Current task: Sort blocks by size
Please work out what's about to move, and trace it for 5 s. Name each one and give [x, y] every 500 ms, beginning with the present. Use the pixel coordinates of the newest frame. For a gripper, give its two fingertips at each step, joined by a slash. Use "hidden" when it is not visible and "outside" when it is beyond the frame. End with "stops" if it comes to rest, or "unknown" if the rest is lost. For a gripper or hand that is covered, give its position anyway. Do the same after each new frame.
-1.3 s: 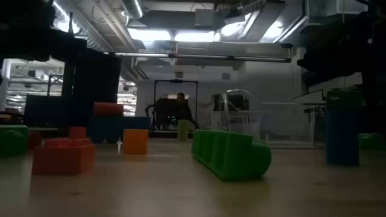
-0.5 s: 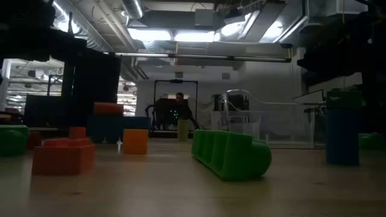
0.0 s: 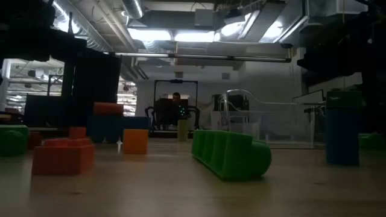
red cylinder block: [109, 109] [109, 109] [109, 109] [109, 109] [109, 109] [109, 109] [109, 109] [108, 109] [108, 110] [111, 104] [114, 100]
robot's left gripper: [85, 46]/[74, 41] [87, 16]/[77, 10] [109, 11]/[106, 3] [146, 9]/[146, 3] [146, 47]/[150, 40] [122, 82]/[125, 77] [120, 100]/[121, 97] [116, 116]/[117, 114] [116, 117]/[116, 117] [117, 115]/[119, 113] [122, 109]/[123, 107]
robot's right gripper: [305, 60]/[299, 65] [305, 56]/[299, 62] [305, 56]/[299, 62] [305, 51]/[299, 58] [306, 42]/[300, 49] stops

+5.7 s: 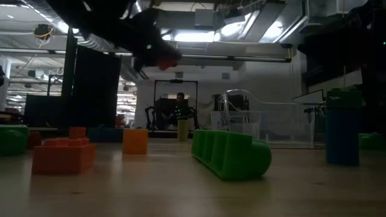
red cylinder block: [167, 62] [195, 85] [223, 108] [245, 126] [248, 127] [250, 128] stops
robot's left gripper: [179, 64]/[183, 59] [216, 78]/[221, 74] [229, 98]/[235, 95] [221, 84]/[229, 80] [137, 82]/[141, 79] [107, 106]/[111, 103] [112, 122]/[115, 119] [108, 131]/[110, 128] [109, 131]/[110, 128] [110, 130]/[111, 128] [111, 127]/[111, 127]

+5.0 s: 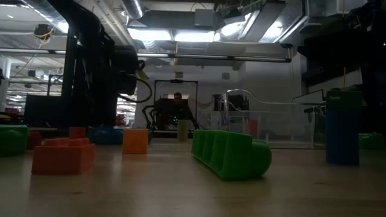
long blue studded block: [119, 136] [120, 136] [120, 136] [121, 137] [121, 138] [128, 135] [144, 117] [194, 70] [229, 61] [248, 83] [272, 128]
robot's left gripper: [111, 127]/[111, 127] [114, 128]/[116, 124] [116, 135]/[117, 129] [113, 134]/[113, 128] [107, 143]/[107, 136] [123, 131]/[122, 130] [137, 114]/[136, 114] [197, 56]/[197, 56] [233, 62]/[233, 62] [247, 83]/[248, 82] [245, 80]/[249, 75]
robot's right gripper: [306, 44]/[299, 51] [306, 44]/[299, 51] [306, 44]/[299, 51] [306, 44]/[299, 51] [306, 44]/[299, 51] [306, 44]/[299, 51] [306, 44]/[299, 51] [309, 26]/[302, 35] [310, 21]/[303, 30] [312, 15]/[305, 26] outside/[313, 5]

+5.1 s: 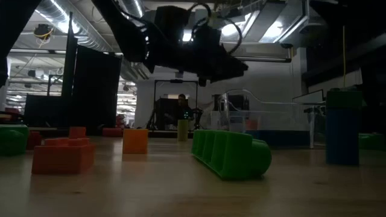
small dark green block: [344, 99] [344, 99] [344, 99] [344, 99] [344, 99] [344, 99] [344, 99] [344, 99] [344, 99] [344, 99] [341, 89]
robot's left gripper: [244, 73]/[248, 68] [225, 66]/[228, 61] [200, 70]/[202, 65] [199, 71]/[200, 66] [200, 69]/[201, 64] [195, 75]/[196, 69] stops
robot's right gripper: outside/[313, 1] outside outside outside/[296, 5] [343, 5]/[303, 22] [346, 33]/[303, 47] [357, 65]/[313, 72] [379, 87]/[327, 90] [369, 96]/[319, 96] [372, 105]/[322, 105] [363, 108]/[329, 107]

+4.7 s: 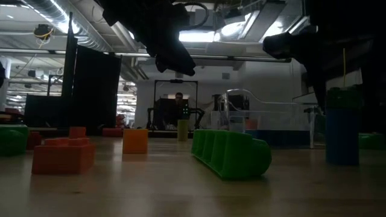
small dark green block: [344, 99] [339, 83] [327, 70] [292, 71] [282, 85] [273, 96] hidden hidden hidden hidden hidden
yellow cylinder block: [183, 130] [183, 130] [183, 130] [183, 130] [183, 130] [183, 130] [183, 130] [183, 130] [182, 131] [184, 127] [198, 108]
robot's left gripper: [194, 74]/[194, 69] [194, 74]/[194, 69] [194, 74]/[194, 69] [194, 75]/[194, 70] [192, 79]/[194, 75] [188, 84]/[191, 81] [186, 86]/[189, 84] [176, 112]/[183, 112] [179, 131]/[185, 132] [181, 133]/[185, 134] [189, 113]/[192, 114]
robot's right gripper: [368, 108]/[325, 107] [365, 102]/[328, 102] [340, 72]/[312, 72] [300, 77]/[286, 75] [289, 90]/[281, 89] [276, 101]/[271, 101] [276, 101]/[270, 101] [283, 90]/[277, 90] [281, 64]/[277, 71] [287, 44]/[279, 56] [332, 6]/[313, 30]

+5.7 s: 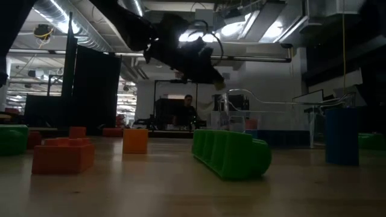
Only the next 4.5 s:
blue cylinder block: [342, 136] [342, 136] [342, 136] [341, 137] [306, 110] [253, 53] [241, 63] [241, 89] hidden hidden
robot's left gripper: [219, 84]/[223, 82] [219, 94]/[224, 92] [221, 85]/[226, 82] [218, 70]/[222, 67] [185, 54]/[186, 47] [166, 40]/[163, 27] [144, 25]/[138, 5] [157, 26]/outside [188, 93]/[212, 65] [198, 141]/[222, 122]
robot's right gripper: outside outside [364, 145]/[355, 143] [326, 157]/[326, 152] [284, 123]/[287, 121] [234, 53]/[238, 49] [227, 95]/[229, 91] [230, 115]/[232, 111] [234, 106]/[237, 100] [239, 66]/[243, 62]

